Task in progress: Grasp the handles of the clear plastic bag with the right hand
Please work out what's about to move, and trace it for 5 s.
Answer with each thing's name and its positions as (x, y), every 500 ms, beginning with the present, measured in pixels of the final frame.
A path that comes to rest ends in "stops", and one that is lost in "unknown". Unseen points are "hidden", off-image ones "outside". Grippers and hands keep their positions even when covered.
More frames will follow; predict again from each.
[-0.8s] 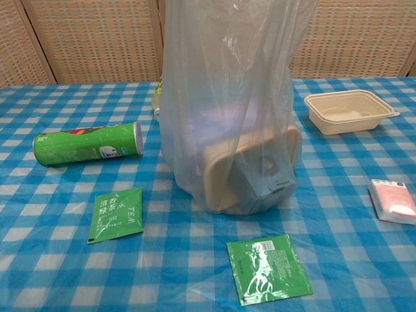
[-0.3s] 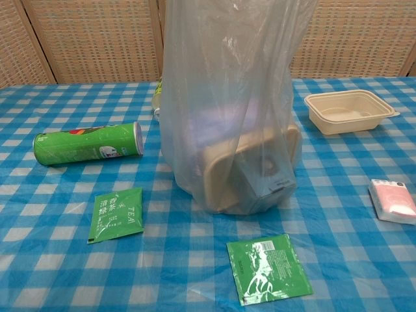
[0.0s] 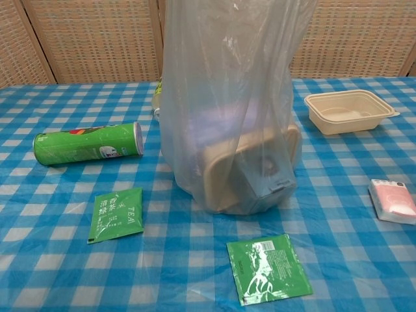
clear plastic bag with items inside: (231, 104) (231, 104) (231, 104) (231, 104) (230, 104) (230, 105) (227, 106) (223, 107) (217, 107) (216, 108) (220, 110)

